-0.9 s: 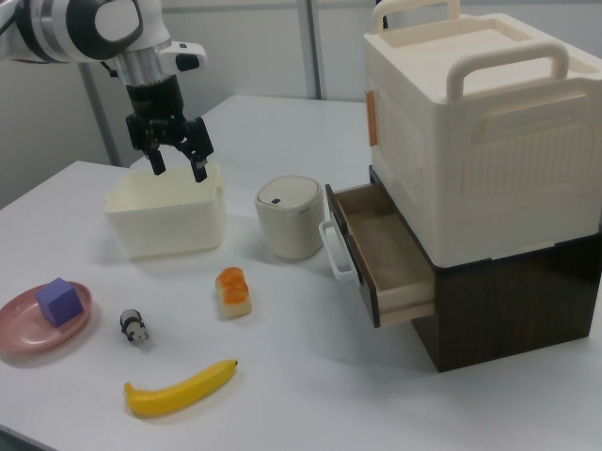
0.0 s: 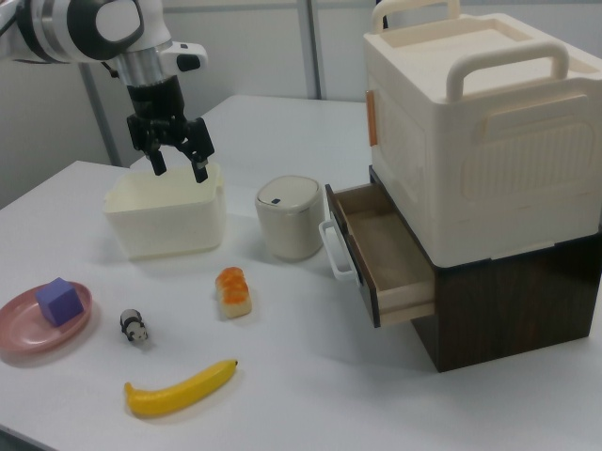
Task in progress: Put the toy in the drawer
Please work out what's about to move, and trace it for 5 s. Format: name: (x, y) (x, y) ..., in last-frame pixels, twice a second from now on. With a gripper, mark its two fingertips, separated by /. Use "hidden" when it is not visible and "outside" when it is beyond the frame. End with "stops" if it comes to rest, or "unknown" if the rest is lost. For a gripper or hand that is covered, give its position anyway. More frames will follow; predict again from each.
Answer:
small panda toy: (134, 326) (134, 326) (134, 326) (134, 326) (134, 325) (166, 279) (243, 236) (335, 196) (349, 215) (363, 233) (376, 251)
robot gripper: (161, 173)/(201, 179) (154, 197)/(199, 202) (142, 240)/(184, 242) (128, 286)/(166, 286) (115, 331)/(149, 327) (153, 286)/(178, 282) (232, 245)/(253, 238) (323, 207)/(344, 196) (279, 197)/(305, 191) (234, 186)/(266, 186) (193, 177)/(229, 181)

